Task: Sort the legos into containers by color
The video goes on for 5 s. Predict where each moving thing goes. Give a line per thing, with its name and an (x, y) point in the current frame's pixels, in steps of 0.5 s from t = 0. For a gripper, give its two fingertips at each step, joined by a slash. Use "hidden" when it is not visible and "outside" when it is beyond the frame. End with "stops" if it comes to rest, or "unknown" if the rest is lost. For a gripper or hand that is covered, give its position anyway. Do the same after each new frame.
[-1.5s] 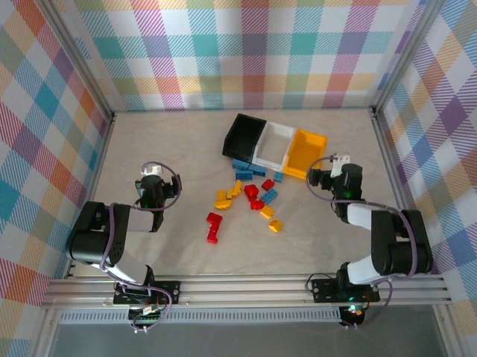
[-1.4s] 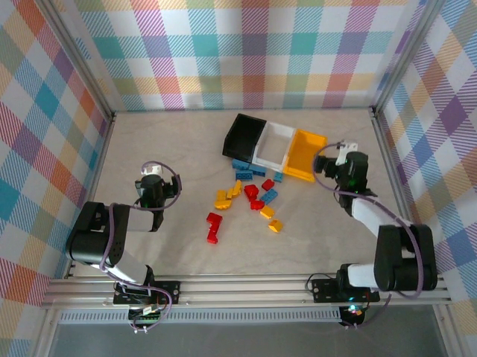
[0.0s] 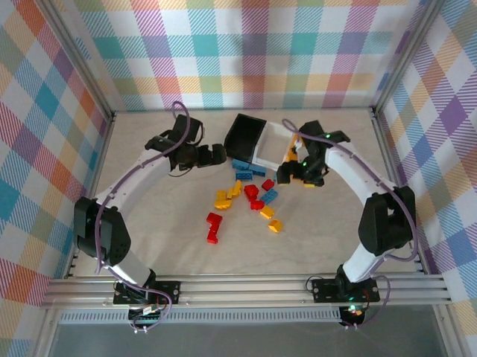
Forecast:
small yellow brick: (275, 225) (275, 225) (275, 225) (276, 226) (275, 219) (284, 188) (299, 155) (298, 146) (298, 150) stops
robot's left gripper: (196, 162)/(221, 157) (194, 171)/(220, 166) (191, 178)/(217, 174) (185, 178)/(211, 172) (182, 178)/(208, 171) (183, 166)/(209, 162) (187, 168)/(212, 162) (191, 168)/(216, 163) (194, 169)/(218, 164) (198, 179)/(221, 174) (196, 185)/(220, 179)
robot's right gripper: (281, 183)/(303, 185) (271, 228)/(287, 224) (270, 229)/(285, 222) (270, 230)/(281, 223) (273, 225)/(280, 221) (278, 183)/(286, 182) (293, 153)/(300, 154) (294, 141)/(302, 142) (291, 143)/(308, 145) (264, 211)/(279, 205) (262, 217)/(276, 209)

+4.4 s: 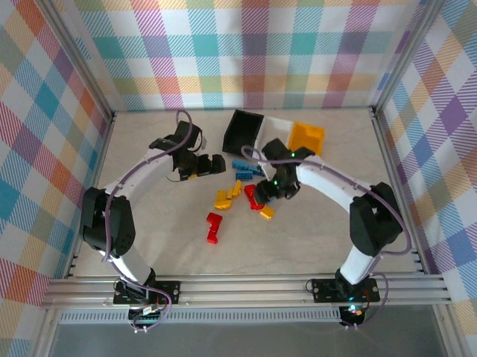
small yellow brick: (298, 152) (298, 152) (298, 152) (298, 152) (298, 152) (300, 150) (305, 145) (307, 143) hidden hidden (307, 143)
small yellow brick: (267, 212) (267, 212) (267, 213) (268, 213) (285, 176) (299, 146) (303, 141) hidden hidden hidden hidden
robot's left gripper: (198, 175)/(221, 170) (197, 185)/(220, 179) (194, 186)/(218, 180) (192, 188)/(216, 181) (189, 193)/(214, 190) (187, 218)/(212, 217) (196, 228)/(217, 228) (199, 240)/(216, 241) (202, 241)/(212, 242) (204, 237)/(212, 238) (220, 188)/(229, 189)
robot's right gripper: (261, 200)/(277, 194) (264, 218)/(278, 210) (261, 216)/(272, 208) (262, 216)/(269, 211) (284, 165)/(292, 164) (296, 145)/(304, 147) (296, 141)/(314, 144) (301, 140)/(320, 144) (297, 145)/(316, 149) (296, 153)/(316, 157) (295, 168)/(315, 173)

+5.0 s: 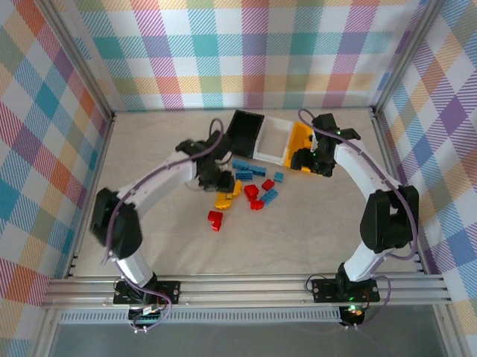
long blue brick: (269, 196) (269, 196) (269, 196) (269, 196) (269, 196) (269, 196) (270, 197) (278, 201) (281, 160) (278, 135) (275, 136)
robot's left gripper: (220, 190)/(228, 190) (230, 135)/(238, 134) (233, 141)/(245, 139) (230, 143)/(245, 141) (197, 182)/(217, 179) (192, 188)/(212, 186) (189, 193)/(210, 190) (190, 194)/(210, 192) (191, 203)/(212, 201) (200, 209)/(220, 209) (204, 209)/(223, 208)
robot's right gripper: (295, 168)/(315, 172) (287, 177)/(307, 180) (285, 188)/(305, 191) (274, 179)/(294, 182) (260, 195)/(278, 194) (260, 193)/(279, 197) (264, 195)/(281, 199) (276, 203)/(282, 204) (278, 171)/(284, 173) (274, 128)/(279, 130) (271, 144)/(277, 145)

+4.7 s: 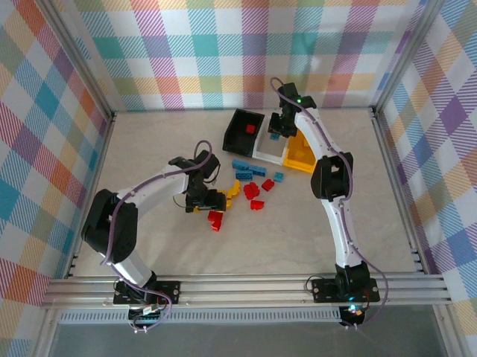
yellow bin: (305, 147) (309, 145) (313, 142) stops
small yellow brick: (307, 143) hidden hidden hidden hidden (317, 138) hidden hidden hidden hidden hidden
wide red brick: (215, 216) (215, 216) (215, 216) (215, 216) (215, 216) (215, 217) (214, 217) (213, 212) (231, 160) (247, 139) (250, 143)
long blue brick: (276, 132) (275, 139) (274, 145) (275, 147) hidden hidden hidden hidden (285, 142) stops
robot's left gripper: (201, 211)/(220, 211) (204, 210)/(224, 209) (205, 209)/(225, 208) (205, 211)/(224, 211) (203, 214)/(223, 214) (205, 214)/(223, 214) (207, 217)/(224, 217) (207, 216)/(218, 217) (223, 148)/(234, 147) (238, 130)/(253, 127) (224, 142)/(243, 139)
robot's right gripper: (273, 132)/(279, 134) (274, 154)/(279, 155) (272, 145)/(288, 147) (270, 145)/(288, 148) (275, 149)/(282, 149) (268, 185)/(279, 186) (268, 181)/(280, 182) (268, 180)/(279, 181) (269, 173)/(282, 174) (276, 174)/(291, 175) (272, 191)/(286, 192)

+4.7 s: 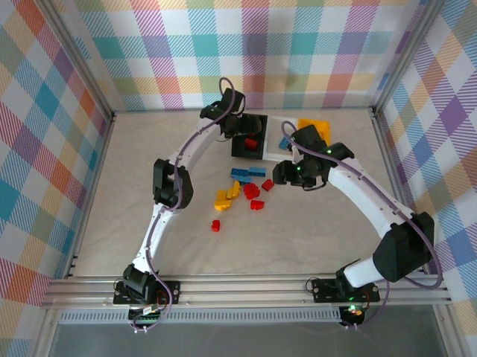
small red brick: (215, 225) (215, 225) (215, 225) (215, 225) (215, 225) (215, 225) (215, 225) (215, 225) (215, 226) (220, 201) (236, 142)
red brick: (257, 205) (257, 204) (256, 204) (252, 205) (254, 207) (258, 205) (257, 154) (254, 133) stops
robot's left gripper: (238, 132)/(256, 128) (206, 168)/(227, 167) (190, 211)/(212, 210) (187, 217)/(209, 216) (185, 220)/(208, 219) (187, 220)/(209, 220) (201, 225)/(221, 226) (207, 223)/(221, 224) (210, 224)/(220, 225) (213, 220)/(218, 221) (234, 137)/(239, 136)
robot's right gripper: (277, 179)/(292, 181) (266, 196)/(281, 196) (253, 204)/(271, 202) (246, 207)/(263, 205) (247, 205)/(258, 203) (253, 201)/(260, 200) (251, 139)/(258, 139) (250, 126)/(260, 126) (248, 118)/(263, 120) (266, 148)/(283, 149) (275, 182)/(292, 184)

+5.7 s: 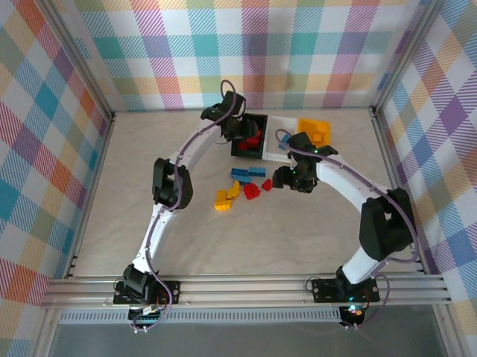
long yellow brick: (223, 205) (223, 205) (223, 205) (223, 205) (221, 221) (218, 246) (218, 266) stops
robot's left gripper: (240, 135)/(254, 133) (223, 154)/(241, 154) (212, 198)/(230, 201) (215, 202)/(232, 204) (218, 205)/(232, 207) (220, 209)/(231, 210) (212, 204)/(229, 205) (185, 215)/(204, 212) (178, 218)/(197, 210) (176, 220)/(195, 212) (174, 224)/(193, 216)
robot's right gripper: (277, 186)/(294, 189) (266, 182)/(281, 185) (264, 180)/(279, 183) (264, 181)/(279, 183) (264, 181)/(280, 184) (268, 187)/(284, 189) (253, 194)/(269, 192) (241, 243)/(237, 226) (237, 265)/(222, 251) (226, 264)/(211, 251) (225, 271)/(213, 261)

